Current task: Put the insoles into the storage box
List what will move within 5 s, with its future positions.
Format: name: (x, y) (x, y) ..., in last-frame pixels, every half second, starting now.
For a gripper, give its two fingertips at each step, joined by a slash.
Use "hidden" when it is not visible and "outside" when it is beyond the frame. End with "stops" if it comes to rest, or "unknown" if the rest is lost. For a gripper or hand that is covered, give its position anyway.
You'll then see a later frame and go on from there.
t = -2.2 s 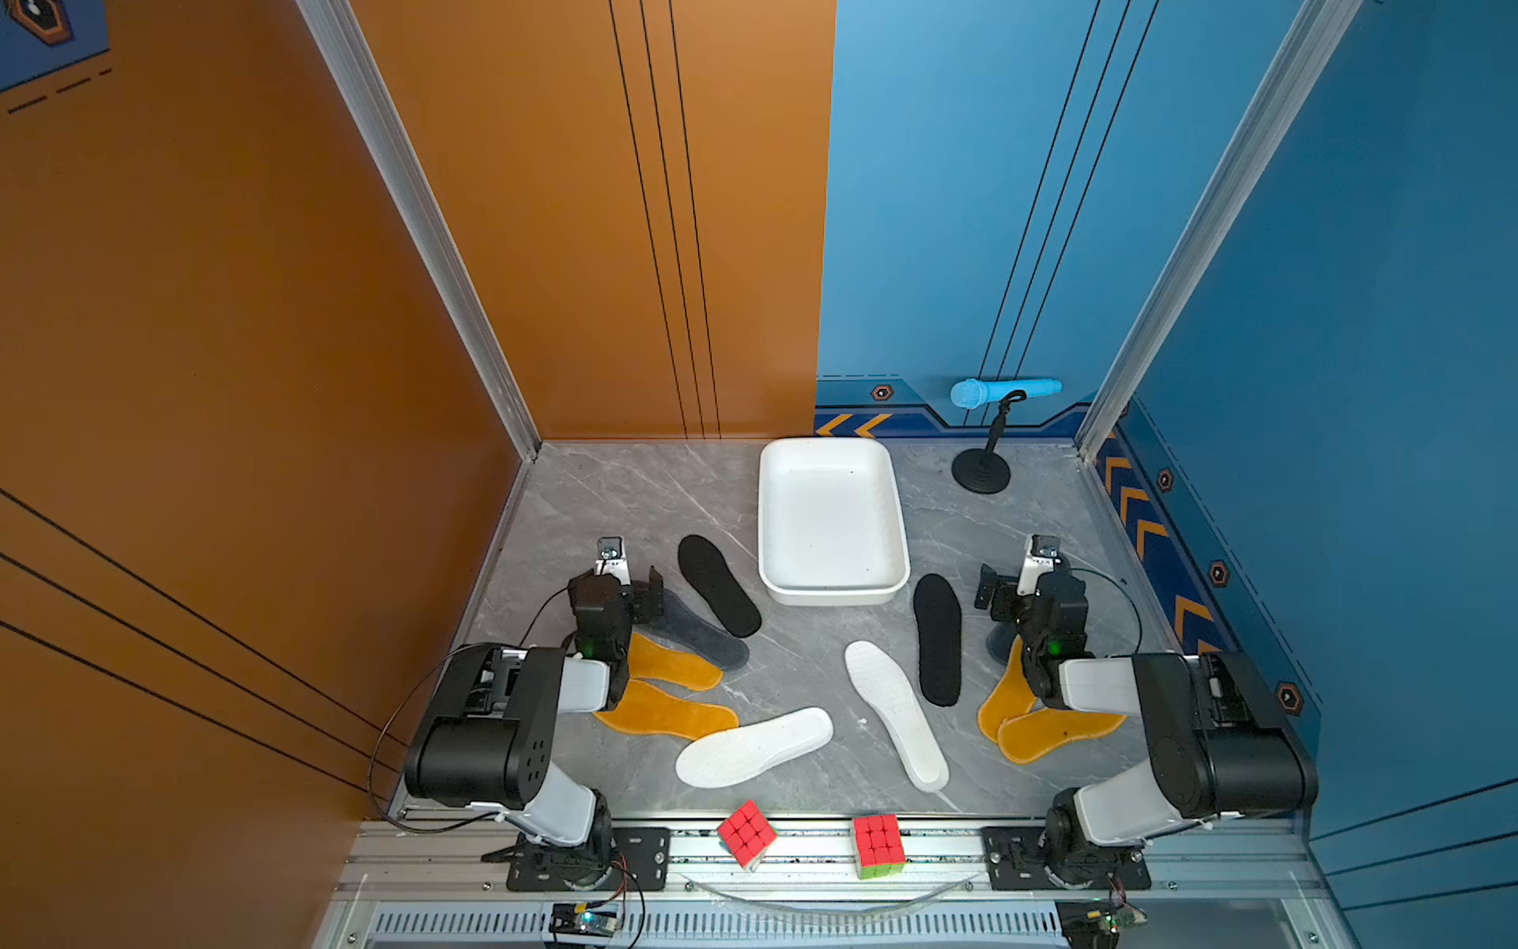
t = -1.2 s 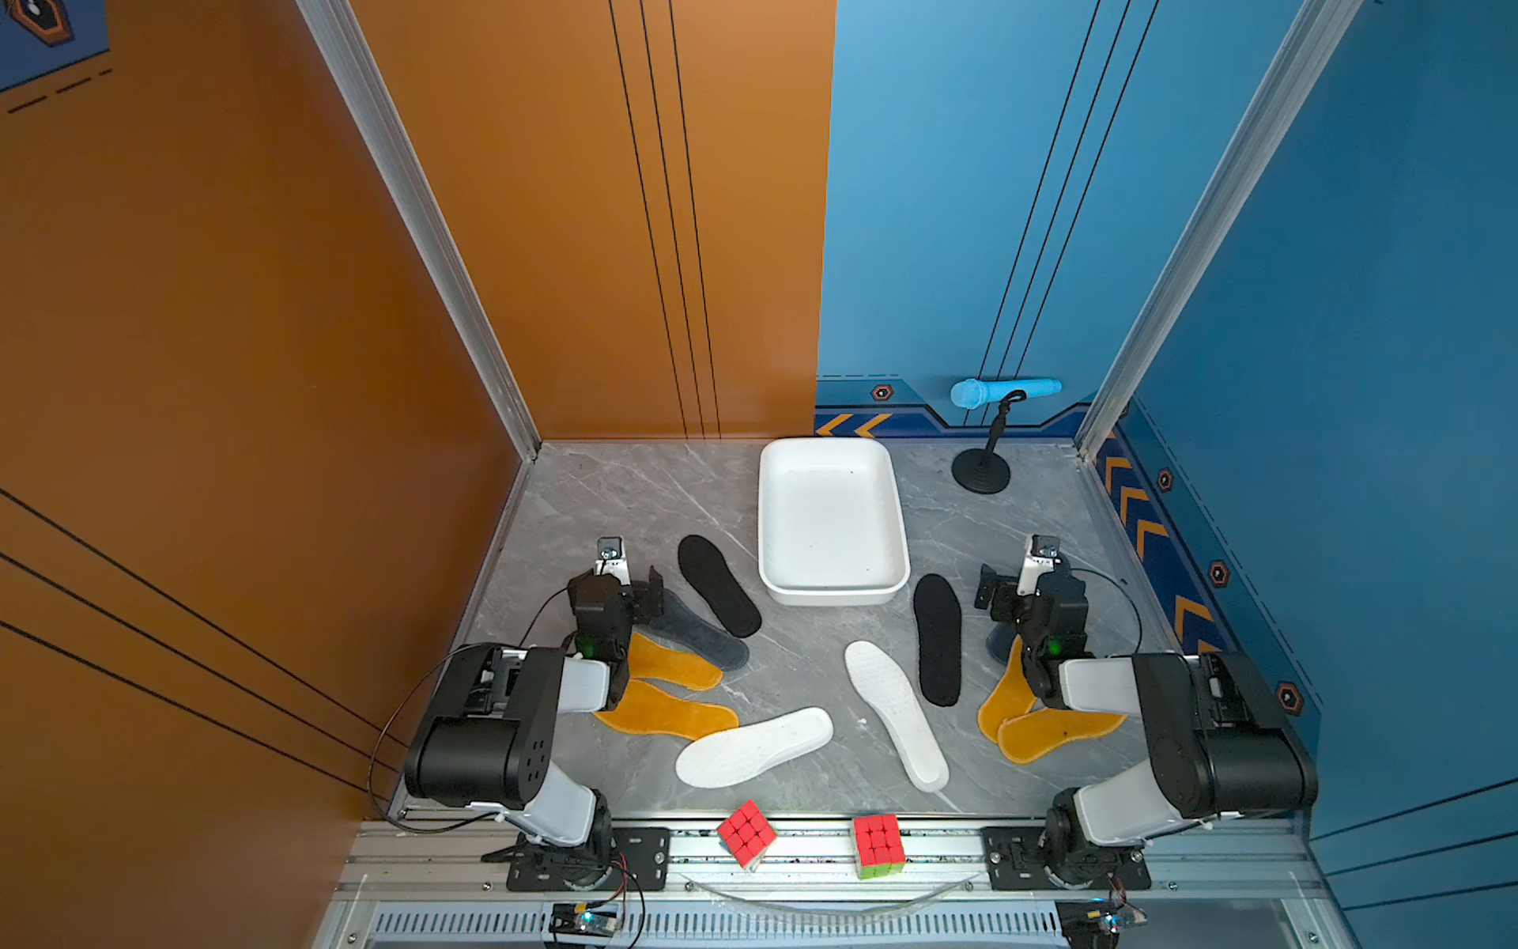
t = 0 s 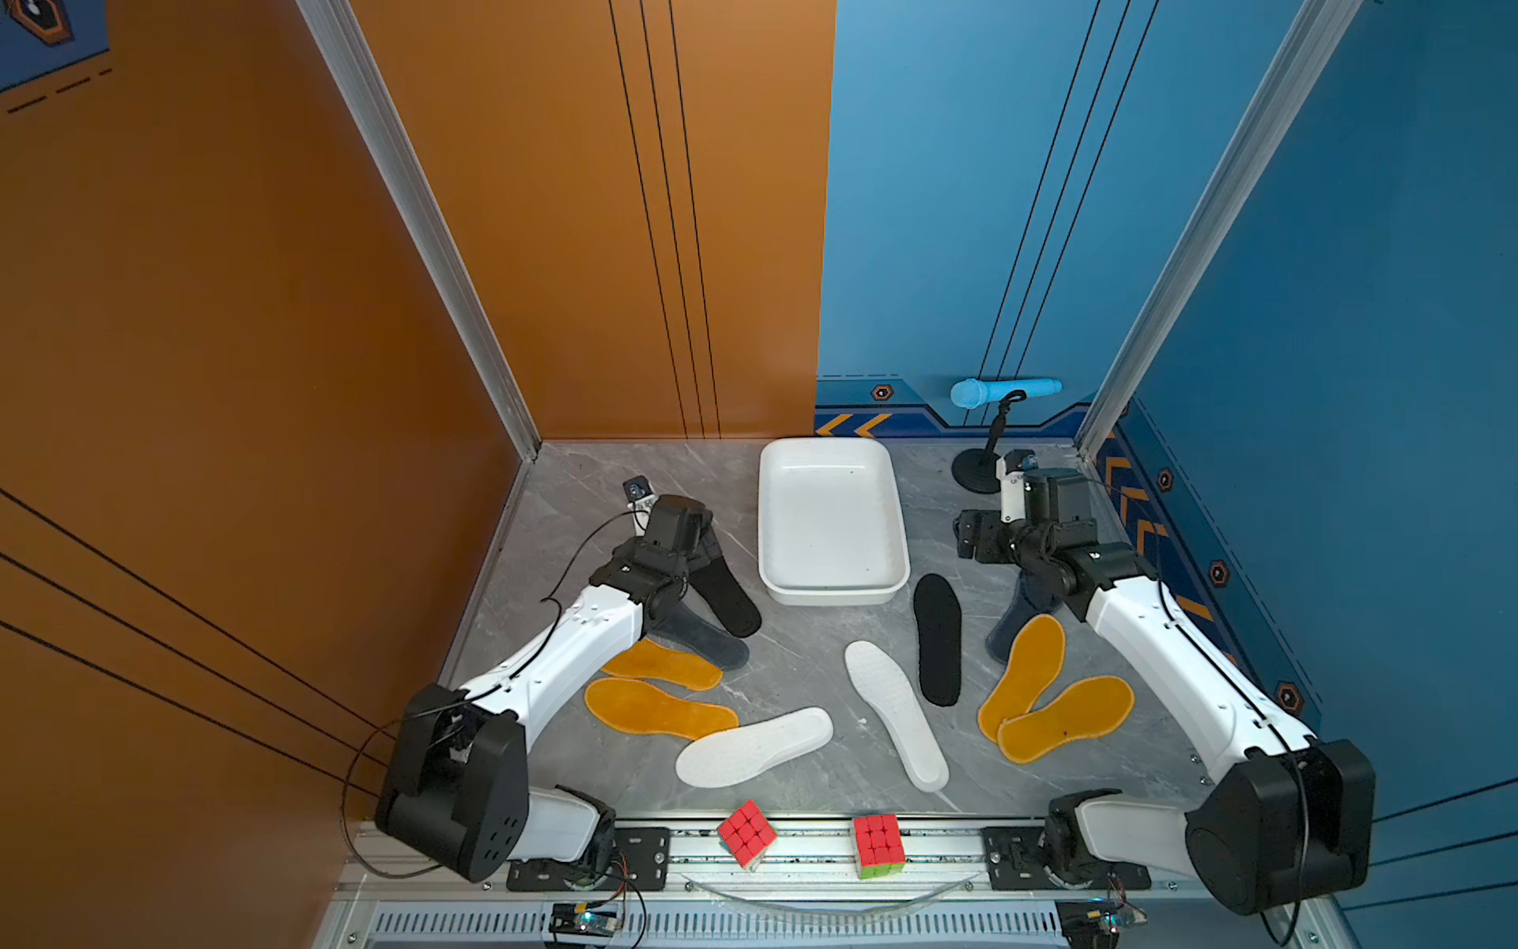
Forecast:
black insole: (719, 586) (719, 586) (719, 586) (722, 584) (723, 584) (705, 566) (681, 541) (724, 522) (785, 517) stops
robot's left gripper: (642, 547)/(697, 524) (680, 585)/(727, 556) (704, 598)/(734, 578) (713, 598)/(735, 582) (718, 598)/(728, 591) (720, 595)/(721, 594) (667, 558)/(668, 557) (730, 520)/(731, 520) (767, 535)/(769, 535) stops
robot's right gripper: (956, 524)/(1009, 525) (954, 548)/(1001, 550) (948, 563)/(989, 564) (948, 566)/(986, 567) (945, 569)/(980, 570) (944, 566)/(978, 567) (912, 569)/(945, 567) (813, 536)/(840, 529) (797, 535)/(822, 530) stops

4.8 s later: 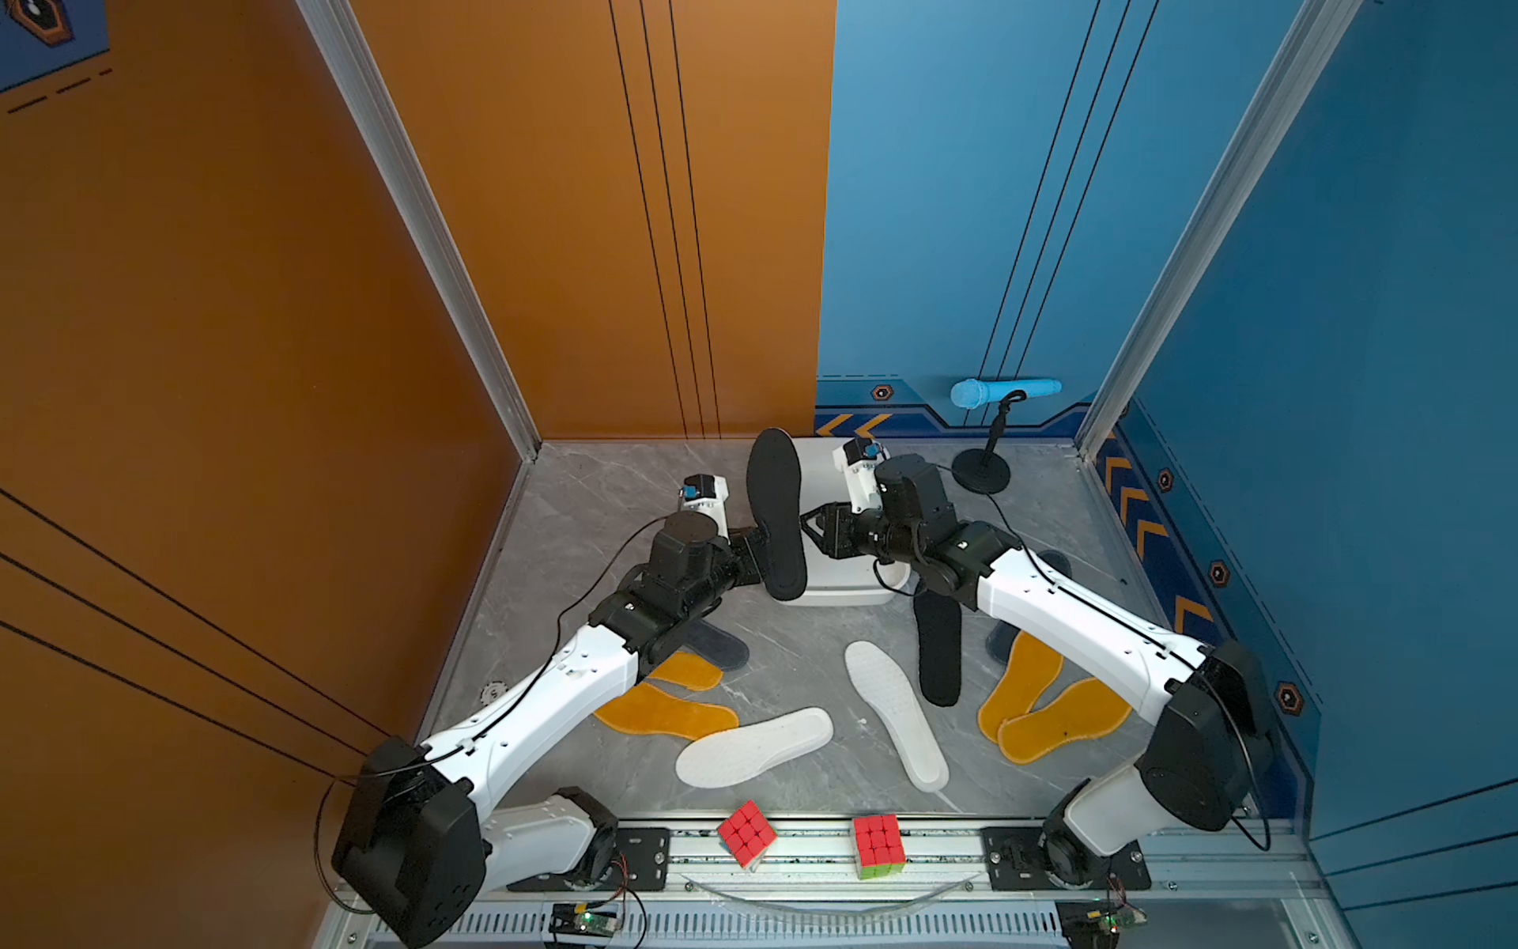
black insole: (776, 515) (771, 515) (772, 514) (773, 513) (772, 512) (778, 507) (799, 496) (806, 503) (800, 521) stops
robot's left gripper: (764, 532)/(765, 532) (757, 534)/(758, 533) (758, 530)/(759, 530) (759, 531)/(761, 531) (759, 531)/(761, 531) (736, 540)/(767, 531) (670, 552)/(716, 528) (660, 567)/(704, 540) (671, 571)/(714, 544) stops
robot's right gripper: (799, 521)/(816, 520) (799, 528)/(814, 527) (791, 538)/(804, 536) (789, 540)/(796, 539) (792, 540)/(793, 540) (793, 536)/(794, 536) (827, 501)/(827, 501) (818, 530)/(819, 530) (812, 538)/(813, 538) (809, 537)/(819, 540) (810, 517)/(831, 521)

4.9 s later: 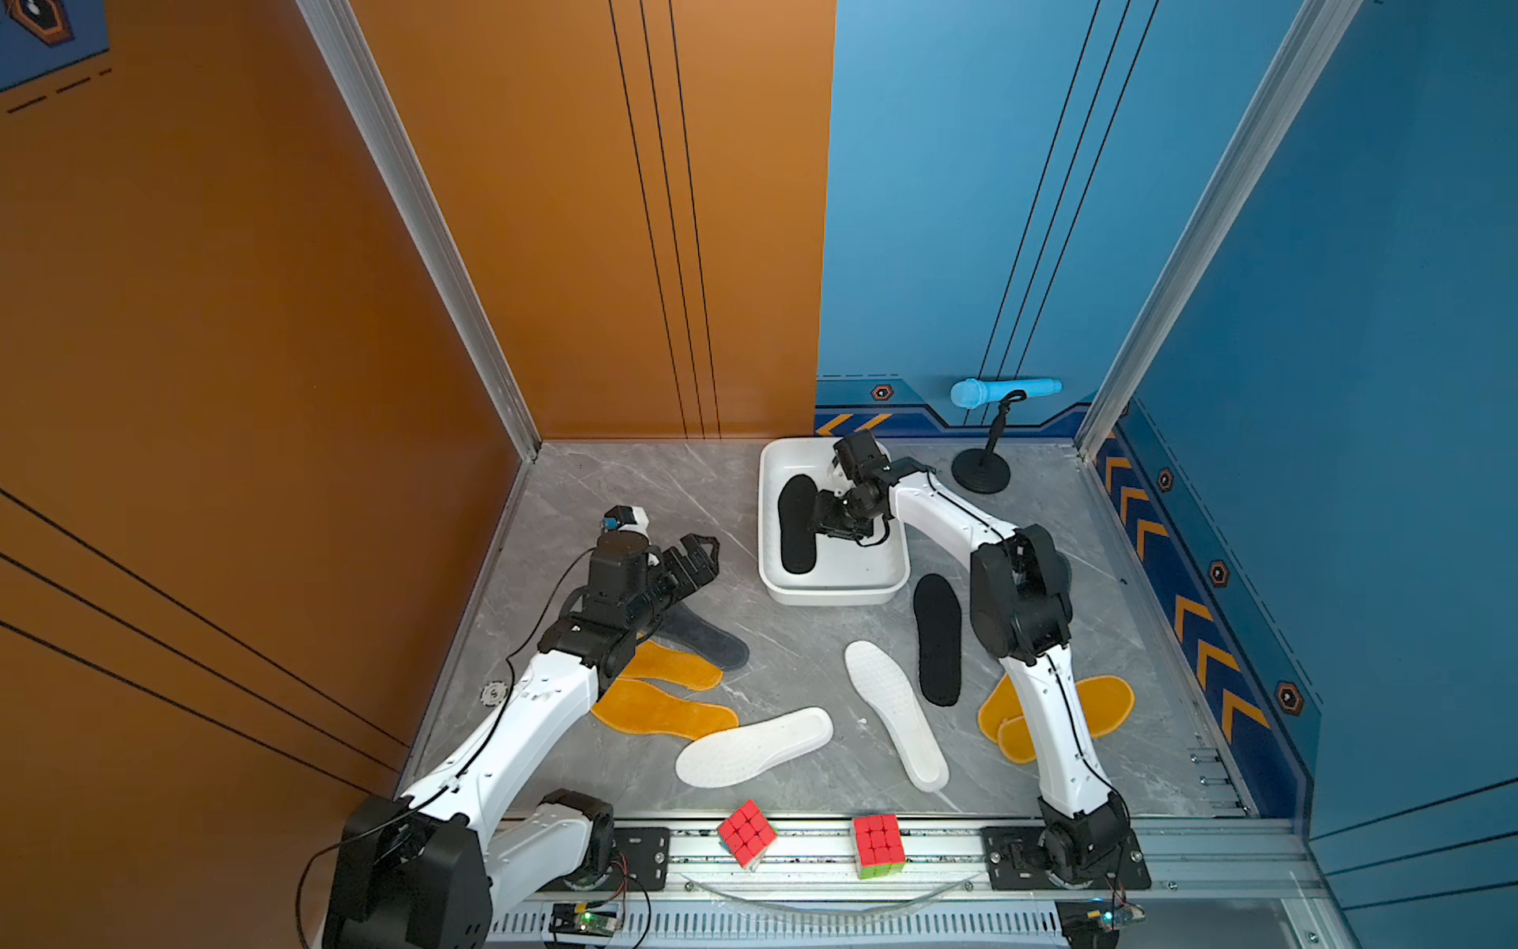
black insole: (937, 638) (937, 638) (937, 638) (937, 638) (937, 638) (937, 638) (943, 613) (939, 533) (864, 494) (848, 518) (849, 524)
robot's right gripper: (809, 527)/(828, 532) (861, 517)/(888, 519) (960, 620)/(987, 626) (957, 657)/(978, 664) (951, 661)/(964, 665) (952, 662)/(953, 662) (962, 636)/(963, 637) (962, 549)/(963, 549) (882, 502)/(883, 502) (864, 530)/(865, 530) (867, 535)/(868, 535)

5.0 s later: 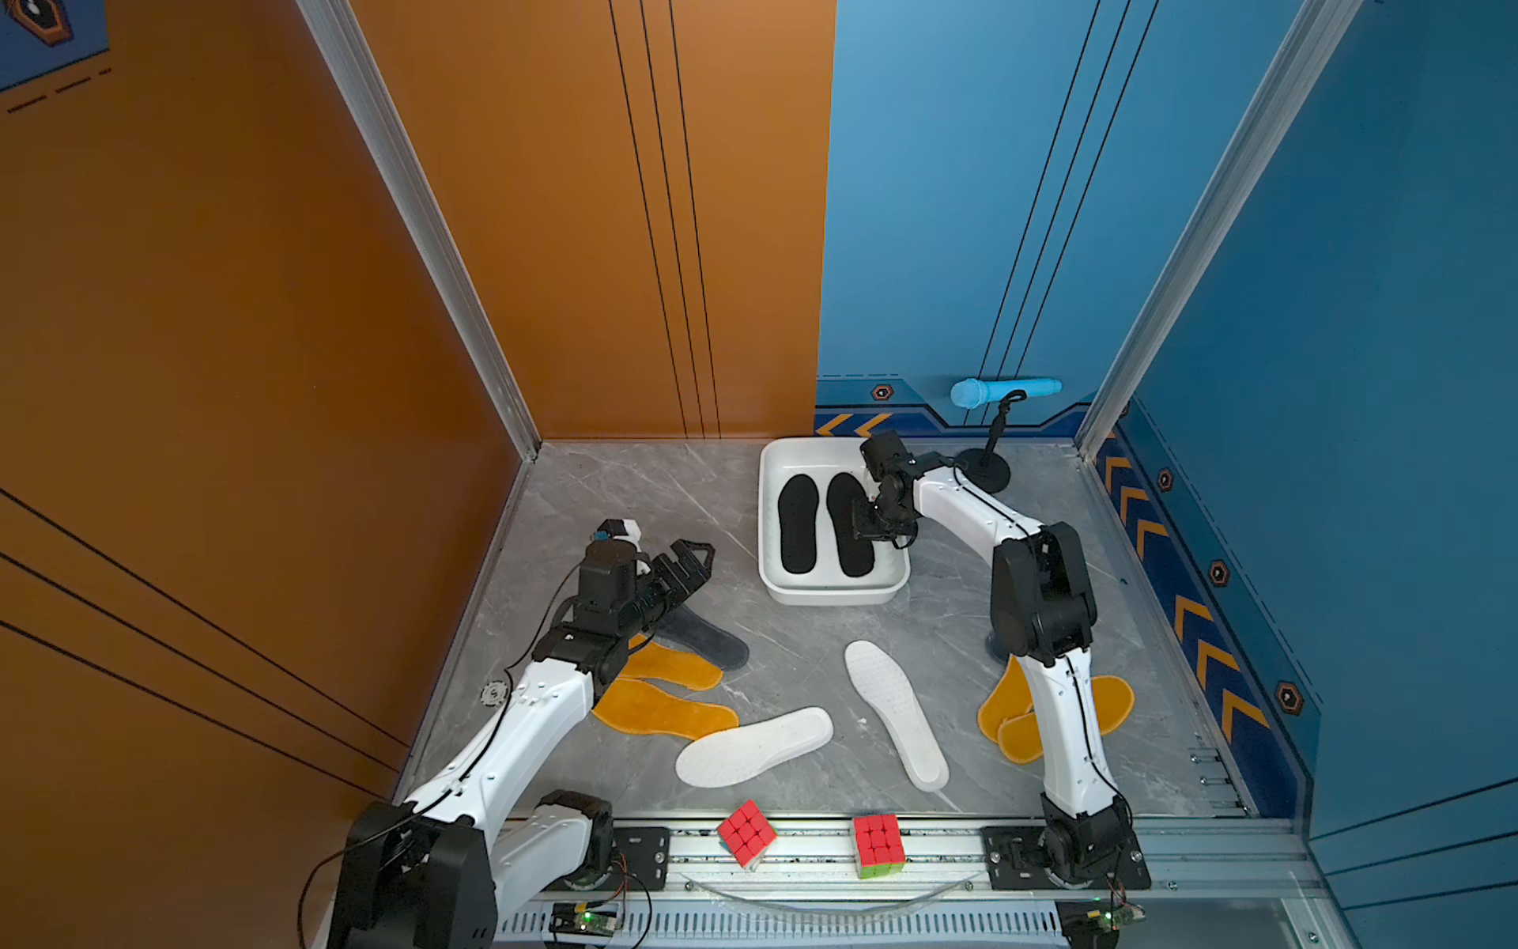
robot's left gripper: (675, 581)/(711, 549) (670, 586)/(706, 553) (657, 617)/(693, 578) (660, 644)/(698, 602) (668, 652)/(708, 610) (673, 648)/(710, 609) (674, 645)/(711, 604) (680, 639)/(714, 600) (677, 633)/(710, 592) (683, 629)/(709, 593) (683, 632)/(709, 605)
robot's right gripper: (867, 535)/(868, 535) (859, 533)/(877, 533) (859, 490)/(881, 491) (859, 514)/(881, 514) (857, 537)/(875, 534) (863, 548)/(880, 545) stops

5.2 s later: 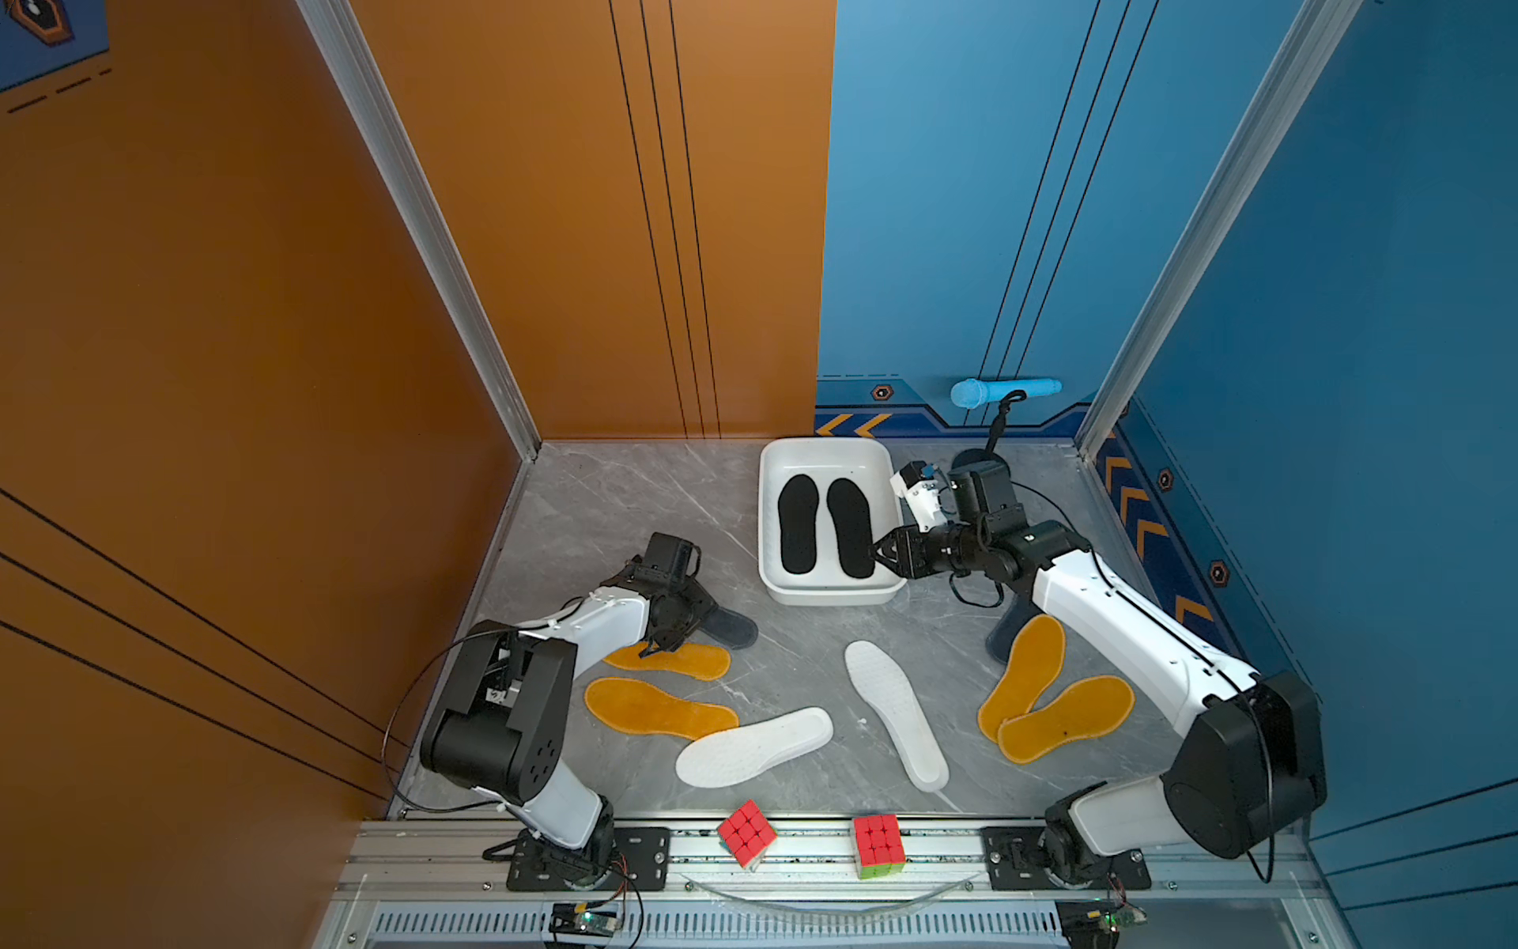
blue-grey insole: (695, 610) (702, 603) (706, 599) (707, 599) (701, 600) (679, 576) (711, 552) (752, 543) (765, 543) stops
robot's left gripper: (686, 629)/(710, 605) (693, 624)/(706, 612) (697, 618)/(705, 611) (701, 616)/(702, 615) (691, 608)/(693, 606) (666, 585)/(667, 583) (710, 564)/(711, 564) (752, 556)/(754, 556) (762, 561)/(763, 561) (761, 561)/(762, 561) (730, 563)/(751, 563)
robot's right gripper: (870, 552)/(882, 550) (874, 558)/(885, 556) (876, 556)/(887, 554) (877, 555)/(887, 553) (872, 557)/(882, 555) (857, 553)/(867, 551) (821, 553)/(832, 551) (782, 557)/(794, 554) (774, 550)/(783, 549) stops

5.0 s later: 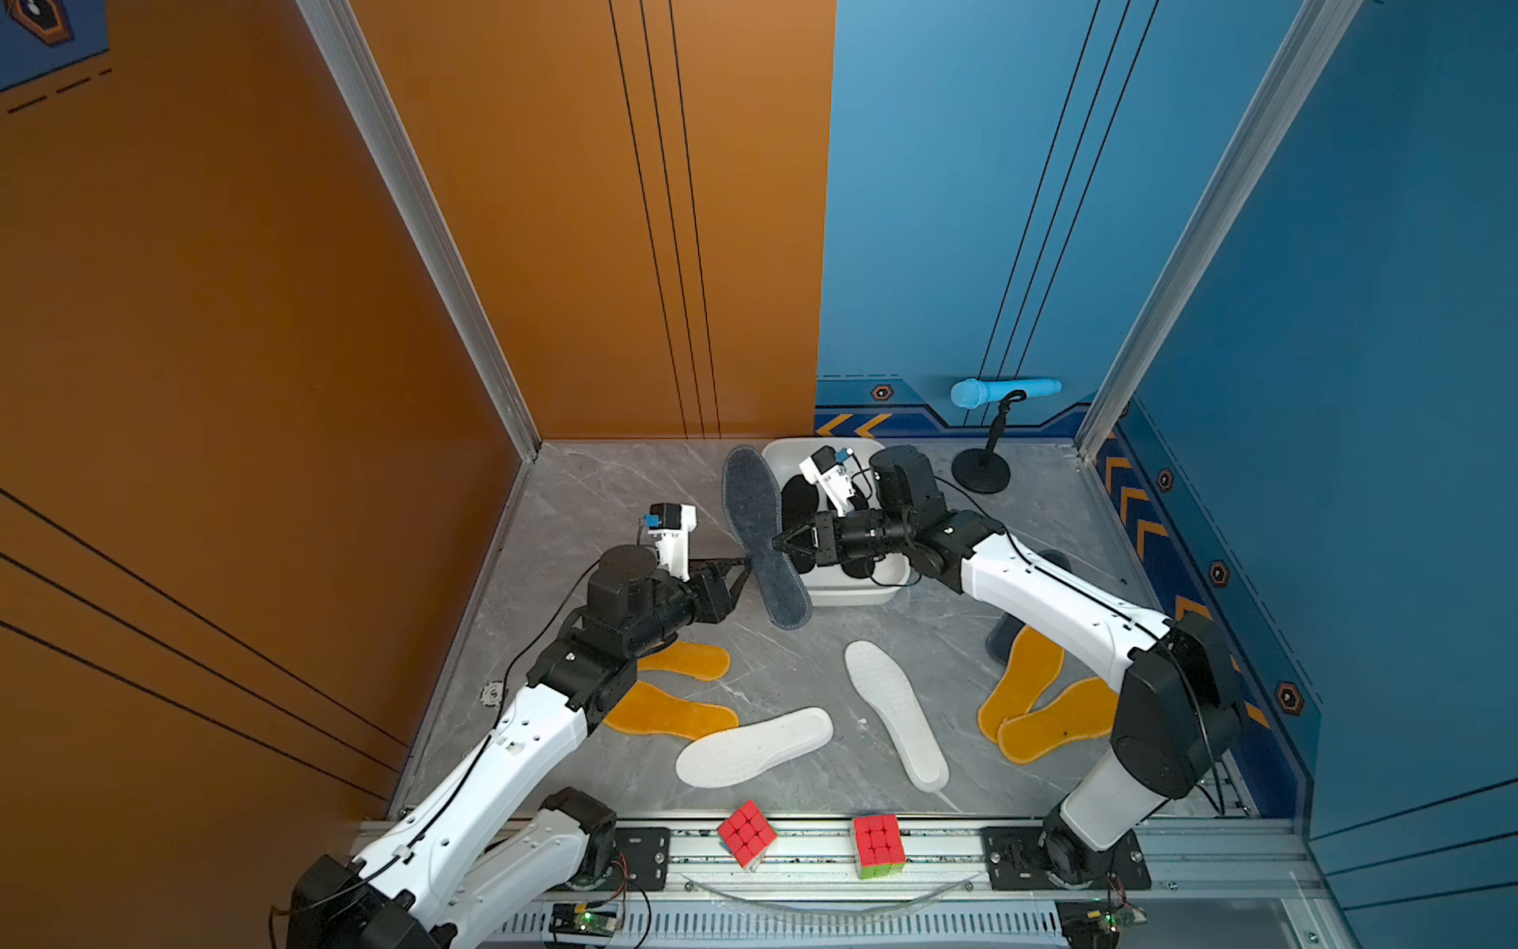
blue-grey insole: (766, 536) (781, 523) (808, 508) (808, 504) (803, 510) (800, 518) stops
robot's left gripper: (730, 563)/(751, 563) (696, 572)/(725, 565) (676, 581)/(723, 566) stops
robot's right gripper: (775, 544)/(776, 543) (787, 533)/(787, 533) (823, 508)/(823, 508) (812, 502)/(813, 503) (811, 506)/(811, 507) (807, 519)/(808, 519) (802, 517)/(803, 517) (803, 526)/(804, 526) (805, 525)/(811, 529) (803, 523)/(820, 532) (821, 498)/(843, 505)

